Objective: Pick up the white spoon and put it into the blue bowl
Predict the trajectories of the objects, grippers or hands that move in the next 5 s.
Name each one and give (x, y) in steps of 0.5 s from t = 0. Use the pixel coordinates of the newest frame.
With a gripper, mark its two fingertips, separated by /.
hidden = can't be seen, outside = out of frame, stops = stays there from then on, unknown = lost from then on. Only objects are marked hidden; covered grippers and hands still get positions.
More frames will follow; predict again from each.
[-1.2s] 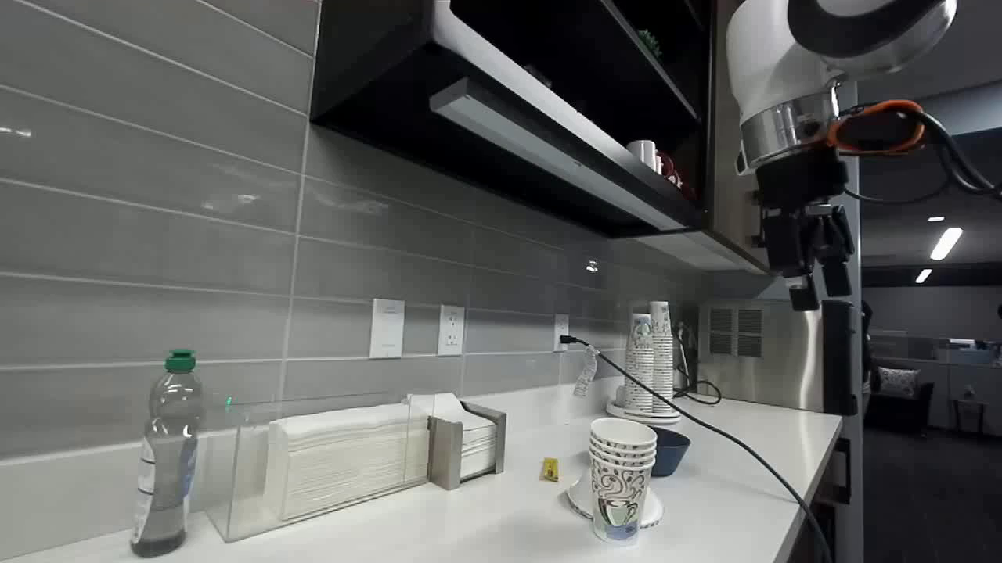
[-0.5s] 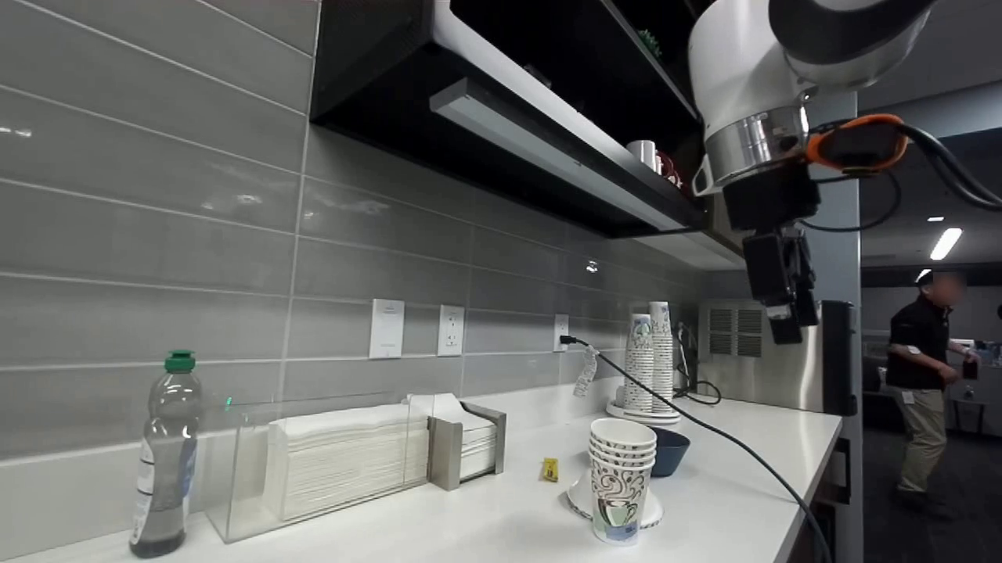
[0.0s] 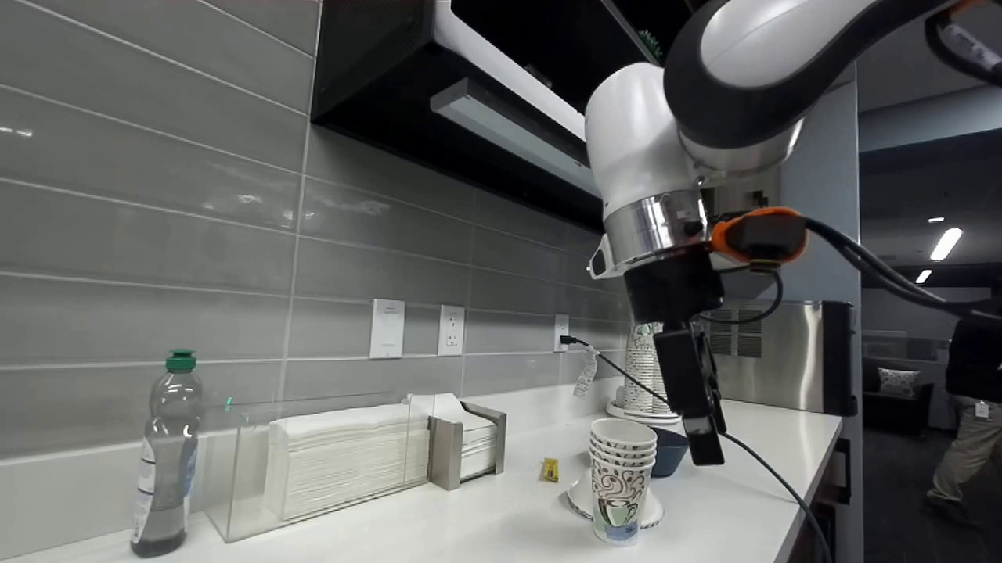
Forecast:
white plastic spoon: hidden hidden hidden hidden hidden hidden hidden (654, 428) (686, 400) (695, 356) (687, 355)
gripper: (715, 429)/(709, 458) (696, 438)/(691, 469) (647, 541)/outside outside outside outside outside (581, 487)/(578, 494) (675, 370)/(670, 372) (676, 345)/(670, 346) (679, 339)/(673, 340)

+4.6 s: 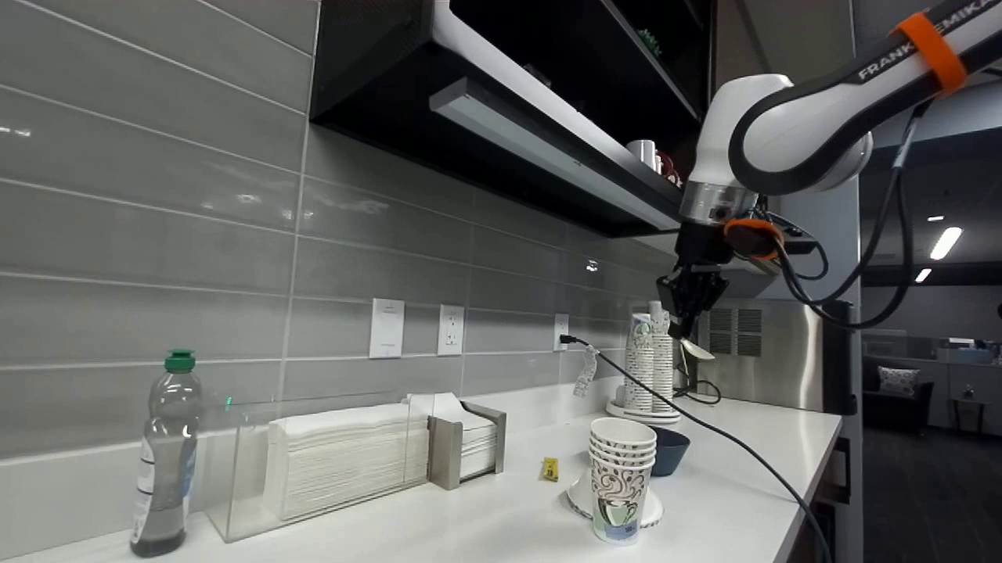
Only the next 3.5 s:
white plastic spoon: (694, 347) (685, 357) (673, 386) (660, 412) (646, 421) hidden hidden hidden
gripper: (680, 336)/(674, 337) (677, 345)/(671, 346) (678, 364)/(672, 365) (661, 408)/(655, 408) (646, 411)/(640, 411) (643, 429)/(637, 429) (645, 428)/(631, 428) (675, 378)/(641, 377)

